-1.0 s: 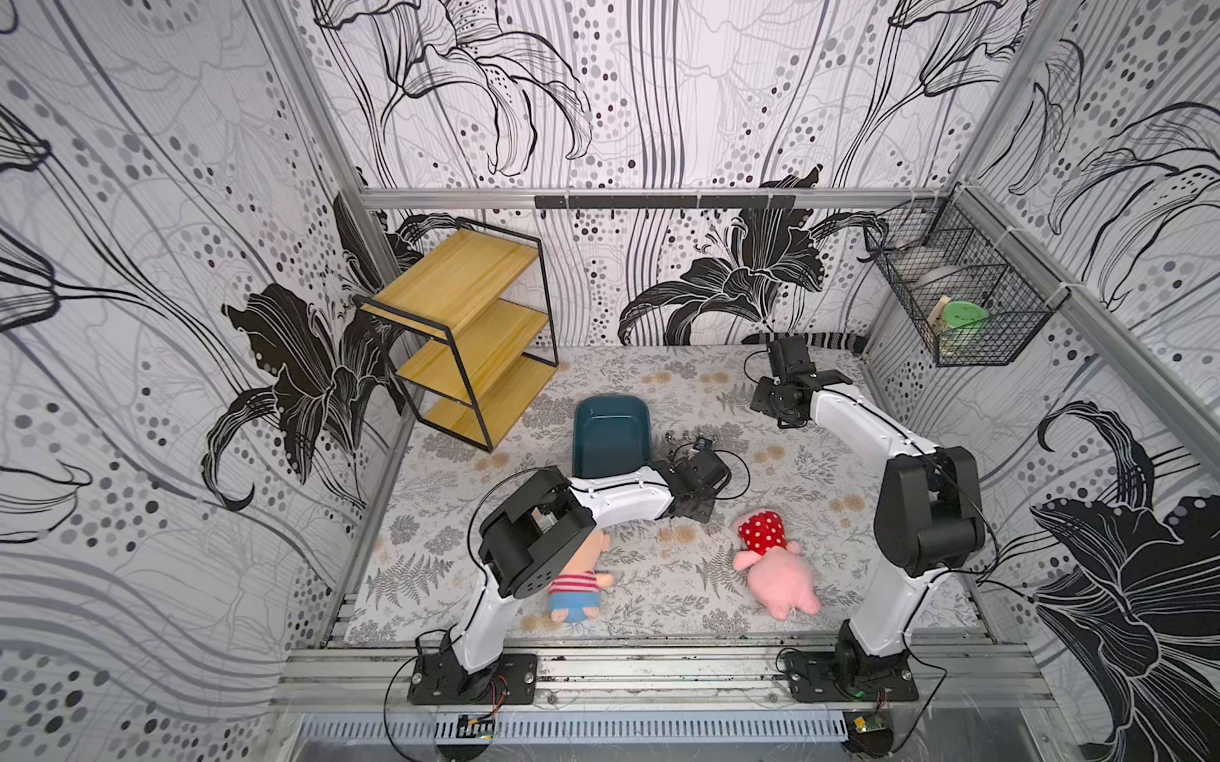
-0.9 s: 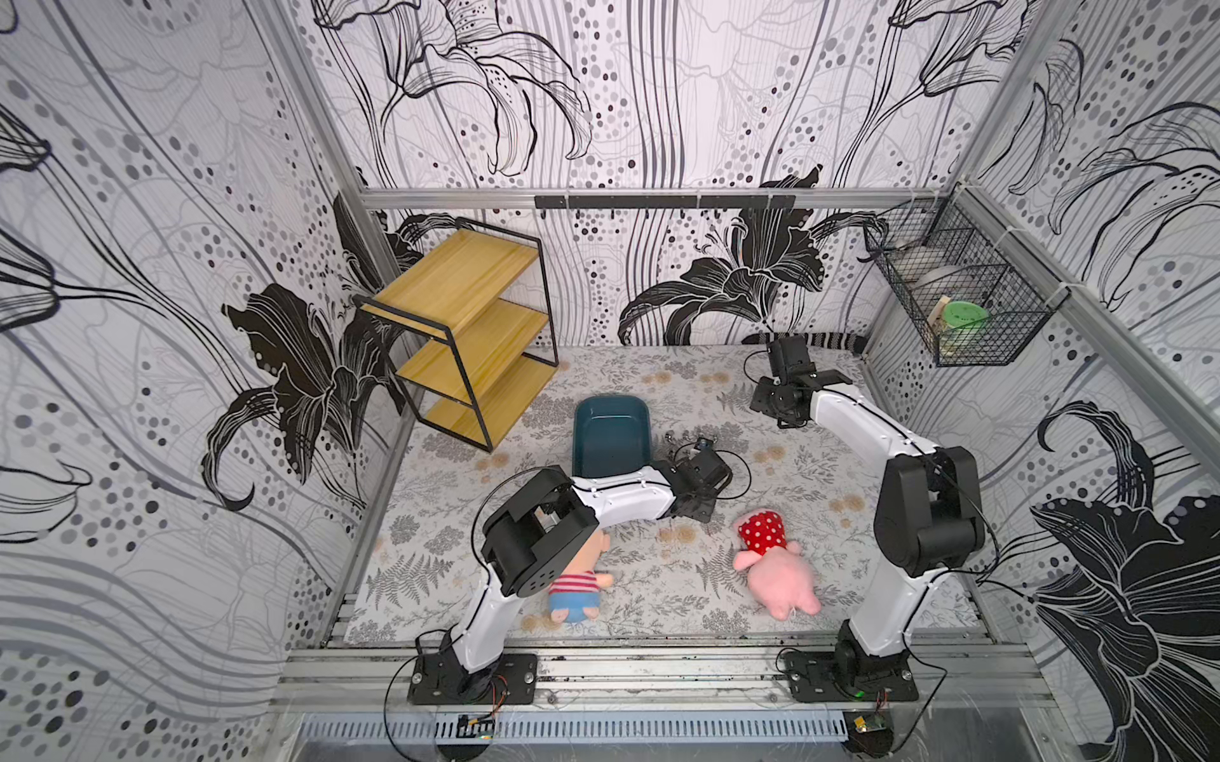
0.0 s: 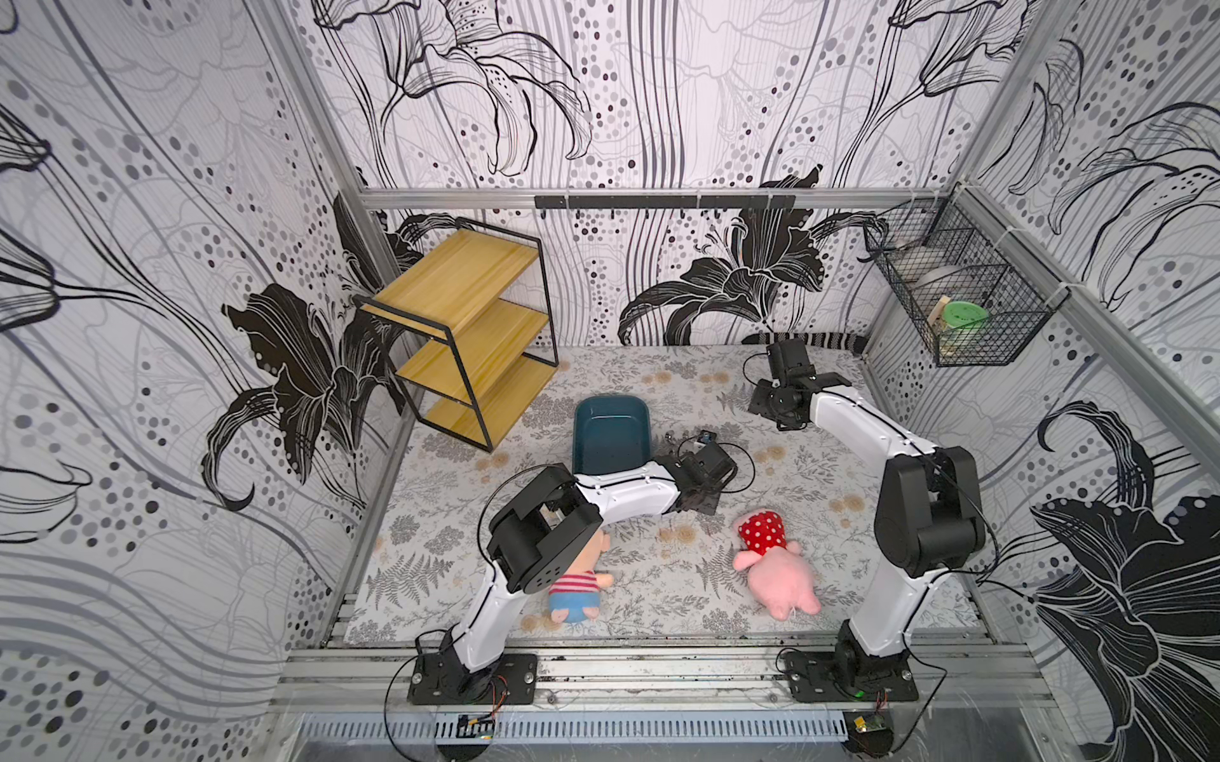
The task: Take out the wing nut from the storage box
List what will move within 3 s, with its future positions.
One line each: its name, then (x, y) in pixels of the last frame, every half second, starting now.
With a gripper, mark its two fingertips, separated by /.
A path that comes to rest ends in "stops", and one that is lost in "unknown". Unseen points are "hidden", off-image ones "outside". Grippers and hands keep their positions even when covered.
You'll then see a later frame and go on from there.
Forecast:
left gripper: (688, 488)/(698, 503) (649, 440)/(668, 451) (535, 418)/(569, 425) (467, 427)/(513, 429) (450, 434)/(503, 431) (463, 441)/(517, 437) (471, 442)/(524, 440)
right gripper: (753, 404)/(766, 415) (763, 399)/(778, 411) (792, 425)/(815, 431) (805, 447)/(839, 449) (803, 453)/(844, 453) (795, 449)/(846, 450) (789, 448)/(844, 450)

